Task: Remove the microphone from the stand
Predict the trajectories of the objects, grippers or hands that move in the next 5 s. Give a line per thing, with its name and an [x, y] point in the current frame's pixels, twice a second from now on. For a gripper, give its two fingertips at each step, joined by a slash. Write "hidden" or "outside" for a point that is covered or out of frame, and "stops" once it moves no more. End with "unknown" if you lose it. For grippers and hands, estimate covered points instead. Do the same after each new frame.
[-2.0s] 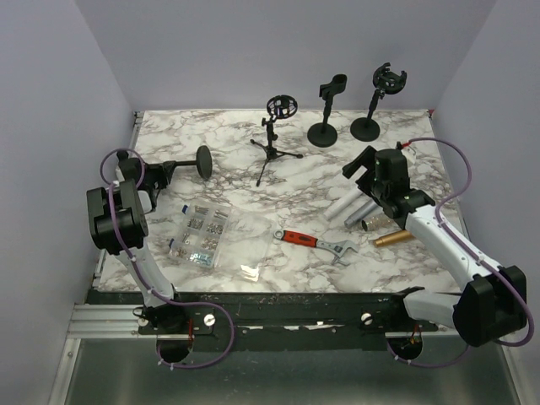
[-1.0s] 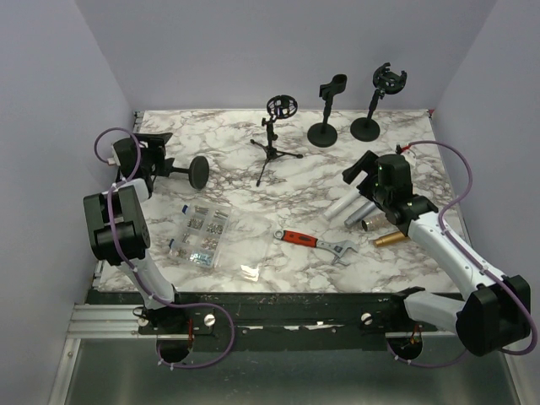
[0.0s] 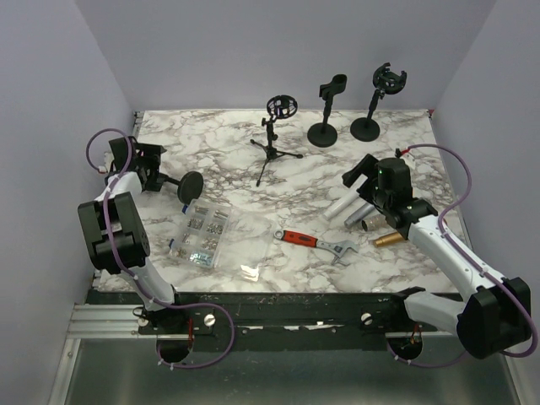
black round-base microphone stand with clip: [158, 177] [155, 161] [152, 138] [158, 119] [222, 123] [261, 126] [269, 129] [273, 143] [274, 165] [281, 178] [277, 178]
robot's left gripper: [163, 176]/[164, 150] [170, 187]/[171, 164] [177, 171]/[177, 170] [174, 117]/[175, 115] [231, 118]/[233, 120] [261, 149]/[263, 151] [270, 153]/[273, 155] [269, 145]/[287, 165] [240, 111]/[261, 129] [254, 127]/[262, 125] [241, 139]/[251, 128]
robot's right gripper: [347, 175]/[369, 190] [346, 175]/[369, 191] [347, 174]/[370, 190] [340, 175]/[363, 187] [298, 144]/[319, 143] [272, 109]/[287, 104] [275, 103]/[282, 102] [277, 114]/[278, 114] [268, 140]/[269, 138] [267, 159]/[267, 157] [265, 157]/[265, 155]

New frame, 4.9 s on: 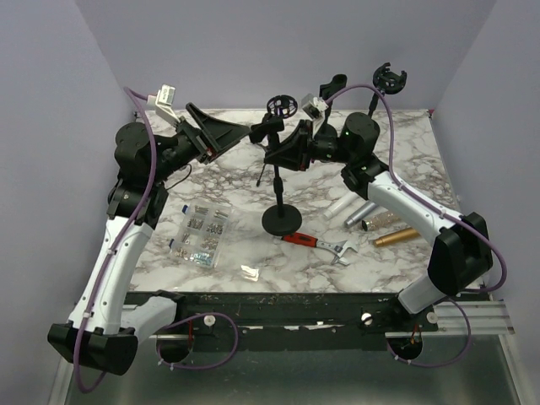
black round-base microphone stand with clip: [277, 178] [278, 177] [279, 177] [279, 177] [264, 157] [248, 135] [239, 130] [238, 138] [234, 145] [224, 144] [224, 144]
robot's left gripper: [239, 137]/[249, 127] [254, 141]/[256, 127] [265, 141]/[264, 128] [267, 141]/[266, 135] [256, 123]/[256, 118] [244, 98]/[245, 94] [240, 98]/[243, 93] [234, 110]/[236, 107] [232, 133]/[236, 127] stops
robot's right gripper: [265, 158]/[265, 155] [264, 158]/[264, 156] [262, 162]/[263, 160] [262, 163]/[262, 160] [271, 143]/[293, 127] [303, 157]/[328, 147] [316, 175]/[342, 167] [313, 178]/[339, 172] [312, 181]/[337, 175] [311, 184]/[336, 179] [312, 185]/[337, 180]

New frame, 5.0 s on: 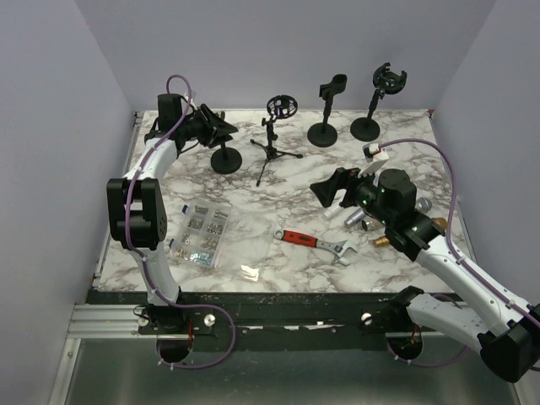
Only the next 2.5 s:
robot's left gripper: [231, 136]/[234, 130] [222, 140]/[233, 122] [213, 147]/[229, 131] [198, 156]/[220, 160] [163, 181]/[197, 198] [151, 194]/[185, 205]
robot's right gripper: [312, 185]/[337, 179] [313, 185]/[337, 179] [317, 184]/[342, 180] [350, 171]/[380, 172] [400, 180]/[430, 185] [439, 190]/[465, 202]

